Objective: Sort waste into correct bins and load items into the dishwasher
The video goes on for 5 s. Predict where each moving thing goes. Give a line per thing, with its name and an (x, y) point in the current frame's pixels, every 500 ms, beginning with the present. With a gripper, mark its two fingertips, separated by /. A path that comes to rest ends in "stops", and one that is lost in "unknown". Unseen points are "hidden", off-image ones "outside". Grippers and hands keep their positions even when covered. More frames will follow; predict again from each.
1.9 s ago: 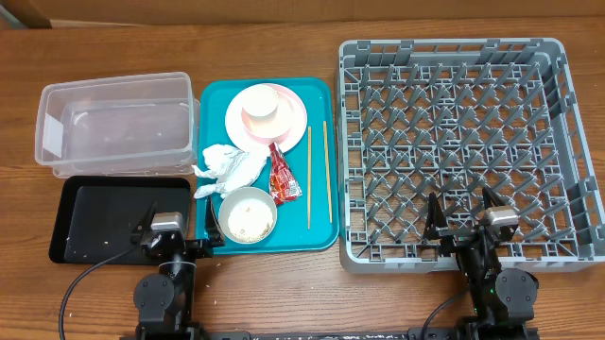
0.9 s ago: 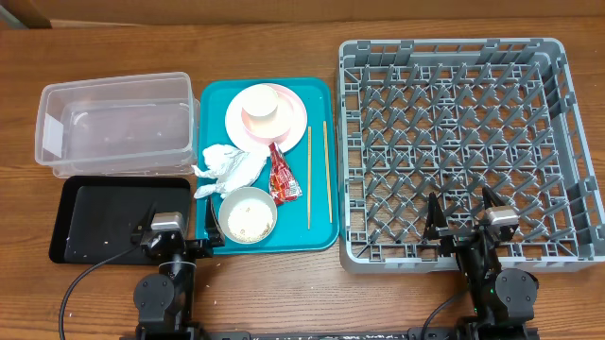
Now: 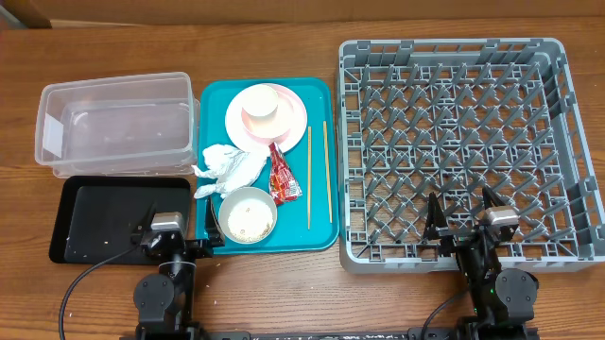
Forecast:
crumpled white napkin: (230, 170) (230, 170) (230, 170) (230, 170) (230, 170) (230, 170) (230, 170) (230, 170) (229, 171) (227, 173) (225, 134)
robot's left gripper: (157, 202)/(208, 198) (157, 202)/(208, 198) (175, 202)/(223, 203) (157, 201)/(211, 200) (170, 172)/(213, 164) (179, 171)/(211, 171) (217, 165)/(248, 172) (220, 166)/(251, 173) (222, 176)/(251, 184) (237, 176)/(237, 176) (232, 124)/(232, 124)

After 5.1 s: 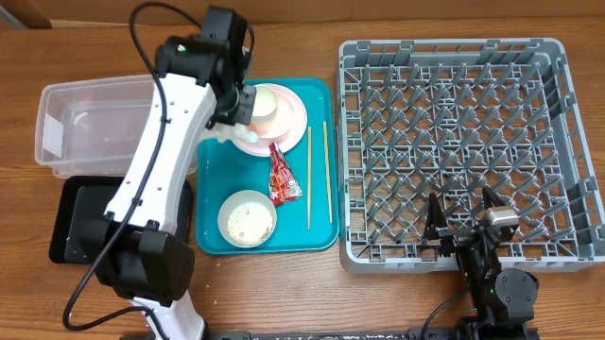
crumpled white napkin: (224, 127) (184, 115) (135, 117) (140, 137) (146, 137) (151, 136) stops
robot's left gripper: (231, 113)/(231, 113) (186, 88)/(186, 88) (130, 94)/(130, 94) (123, 122)/(141, 117) (114, 122)/(151, 112) (221, 127)/(246, 125) (277, 167)/(298, 167) (269, 174)/(292, 173) (267, 175)/(287, 174) (268, 173)/(286, 173) (276, 175)/(276, 175)

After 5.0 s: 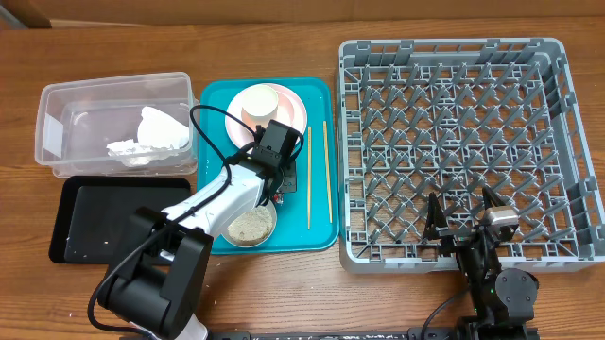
red wrapper: (278, 178) hidden hidden (165, 127) stops
robot's left gripper: (276, 175)/(276, 175) (239, 128)/(239, 128) (143, 127)/(144, 127) (135, 127)/(157, 114) (172, 193)/(172, 193) (187, 212)/(187, 212) (194, 209)/(195, 209) (182, 214)/(182, 214) (132, 260)/(134, 257) (131, 285)/(131, 285) (134, 281)/(134, 280)

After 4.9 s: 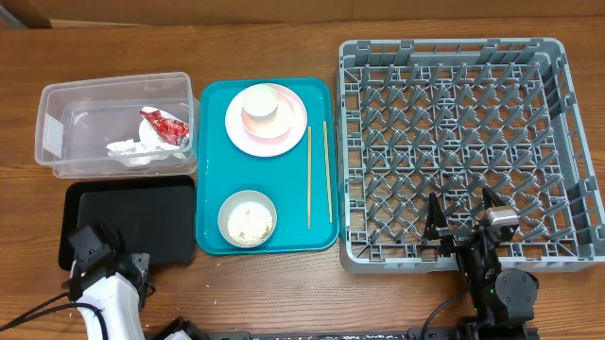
black tray: (129, 222) (129, 219) (129, 212) (127, 208) (127, 203) stops
robot's left gripper: (134, 284)/(134, 284) (134, 269)/(134, 268) (131, 260)/(131, 259) (127, 255)/(127, 254) (132, 270)/(137, 251) (147, 224)/(157, 206) (236, 200)/(248, 195) (274, 207)/(288, 207) (270, 217)/(282, 217) (275, 217)/(278, 217) (272, 221)/(275, 221)

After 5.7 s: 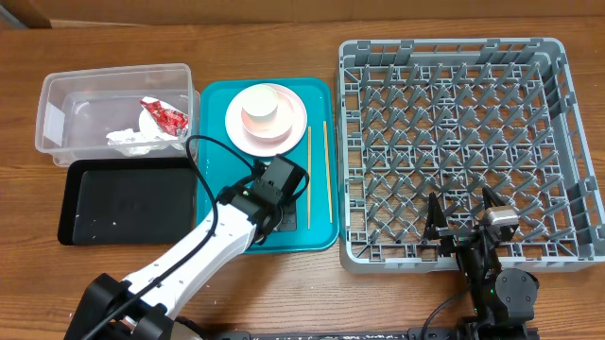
grey bowl: hidden hidden (184, 193) (143, 188) (129, 188) (129, 177) (127, 174) (125, 174) (123, 173) (140, 165) (209, 161)
white rice: hidden hidden (182, 200) (137, 199) (124, 215) stops
robot's left gripper: (275, 214)/(275, 214) (266, 194)/(266, 194) (210, 183)/(210, 183) (149, 167)/(149, 167) (126, 179)/(126, 179) (124, 172)/(124, 172) (117, 173)/(117, 173) (115, 171)/(115, 171) (112, 169)/(111, 169) (132, 162)/(131, 162) (202, 152)/(202, 152)

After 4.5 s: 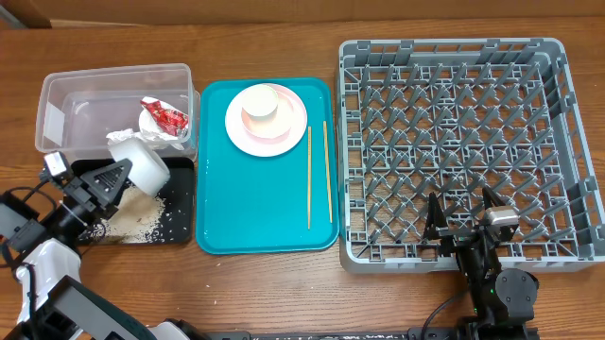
grey bowl: (140, 165) (209, 161) (273, 186) (237, 205) (237, 202) stops
robot's left gripper: (132, 162)/(131, 162) (202, 152)/(202, 152) (281, 178)/(281, 178) (266, 195)/(266, 195) (247, 196)/(269, 191) (186, 154)/(234, 139) stops
robot's right gripper: (431, 195)/(482, 188) (431, 195)/(482, 188) (431, 195)/(482, 188) (431, 195)/(482, 188) (431, 195)/(482, 188) (431, 195)/(482, 188) (431, 195)/(482, 188) (430, 193)/(482, 183) (423, 198)/(472, 181) (433, 138)/(482, 131) (311, 133)/(344, 133)

